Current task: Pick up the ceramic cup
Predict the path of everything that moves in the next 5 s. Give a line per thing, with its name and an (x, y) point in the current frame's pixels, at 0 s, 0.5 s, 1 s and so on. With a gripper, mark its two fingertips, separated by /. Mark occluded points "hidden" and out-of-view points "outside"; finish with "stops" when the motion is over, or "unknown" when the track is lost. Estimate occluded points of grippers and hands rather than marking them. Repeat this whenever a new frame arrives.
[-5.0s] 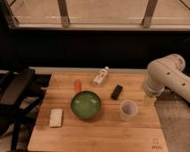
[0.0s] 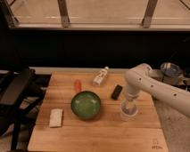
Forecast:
white cup: (129, 110) (128, 109) (128, 108) (127, 107) (127, 106) (126, 105) (126, 104) (125, 103) (125, 102) (124, 101) (124, 100)
robot's right gripper: (127, 109)/(122, 98) (126, 105)/(122, 98) (124, 101)/(122, 98) (125, 104)/(121, 96) (124, 104)/(120, 96) (123, 104)/(119, 96) (122, 102)/(119, 97) (121, 98)/(119, 96) (121, 97)/(119, 95) (120, 96)/(119, 94) (120, 95)/(119, 93)

